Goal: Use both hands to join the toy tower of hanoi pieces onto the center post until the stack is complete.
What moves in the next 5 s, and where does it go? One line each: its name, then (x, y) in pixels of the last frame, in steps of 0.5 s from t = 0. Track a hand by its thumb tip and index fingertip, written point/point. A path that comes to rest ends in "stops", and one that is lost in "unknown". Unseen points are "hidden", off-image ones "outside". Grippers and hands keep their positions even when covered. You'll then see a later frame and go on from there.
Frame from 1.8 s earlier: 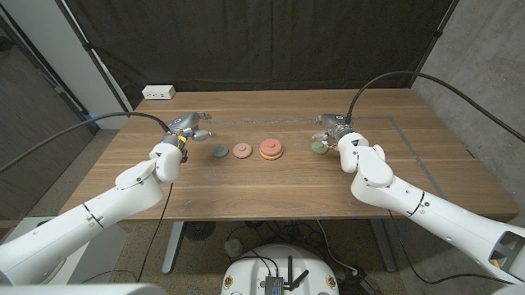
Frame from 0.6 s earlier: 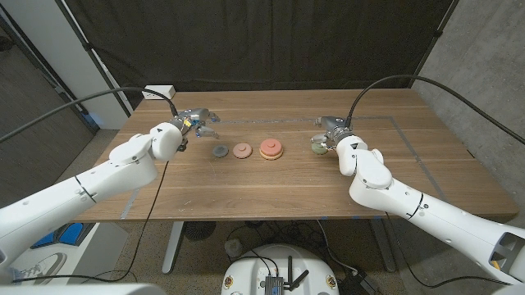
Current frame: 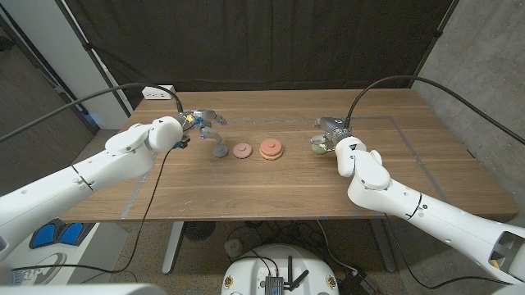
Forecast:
left hand: (221, 142)/(226, 124) (227, 145)/(231, 126) (231, 147)/(236, 128) (234, 150)/(240, 130) (238, 153)/(244, 134) (238, 155)/(245, 138) (239, 157)/(246, 140) stops

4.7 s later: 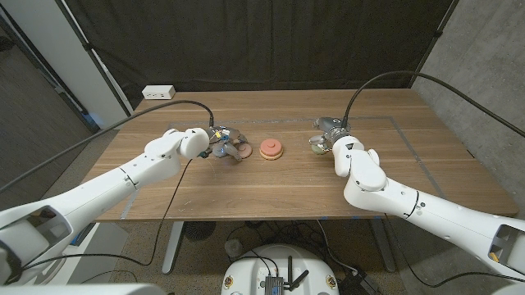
pink disc: (243, 150) (242, 151) (241, 151) (241, 152) (241, 150) (241, 147) (241, 143) (242, 141) (244, 140) (248, 138) (253, 137)
left hand: (241, 161)/(245, 143) (240, 161)/(244, 143) (239, 161)/(244, 144) (238, 161)/(243, 144) (237, 159)/(243, 142) (237, 156)/(243, 139) (237, 152)/(244, 136) (237, 150)/(244, 133) (239, 149)/(247, 132) (243, 147)/(251, 130) (248, 146)/(256, 128)

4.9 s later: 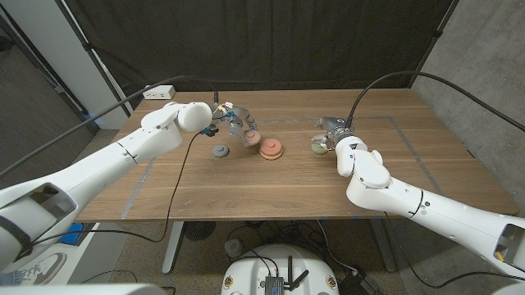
pink disc: (252, 137) (257, 136) (261, 135) (266, 136) (269, 138) (270, 140) stops
left hand: (247, 146)/(255, 129) (252, 145)/(260, 128) (256, 144)/(264, 127) (260, 145)/(270, 128) (263, 147)/(272, 130) (265, 148)/(274, 132) stops

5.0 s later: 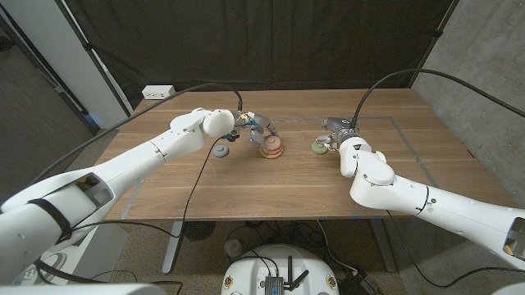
left hand: (267, 151)/(276, 135) (266, 151)/(276, 134) (265, 150)/(276, 133) (263, 149)/(271, 130) (256, 147)/(263, 127) (249, 145)/(254, 125) (242, 143)/(245, 123) (235, 140)/(237, 122) (227, 142)/(229, 124) (224, 142)/(225, 125) (222, 142)/(223, 125)

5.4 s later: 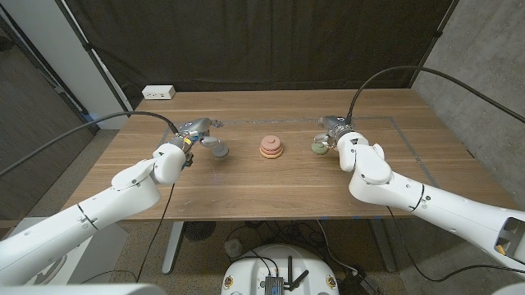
right hand: (314, 140)/(318, 124) (314, 143)/(319, 128) (314, 147)/(320, 132) (315, 148)/(321, 134) (316, 150)/(322, 137) stops

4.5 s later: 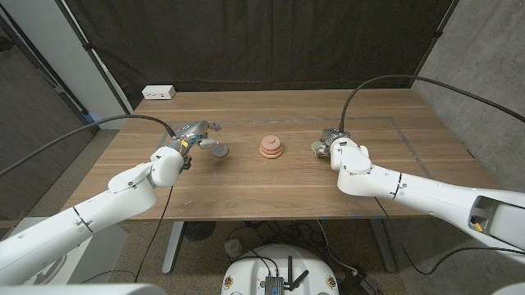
green disc: (319, 147) (318, 146) (318, 142) (315, 139) (312, 137) (306, 134) (297, 131) (288, 129) (281, 129) (276, 129) (273, 129)
right hand: (315, 153)/(321, 140) (315, 152)/(321, 138) (316, 147)/(322, 134) (313, 145)/(318, 132) (310, 143)/(315, 129) (304, 140)/(308, 126) (296, 137)/(299, 123) (289, 135)/(290, 121) (282, 135)/(282, 121) (277, 135)/(276, 120) (274, 135)/(273, 120)

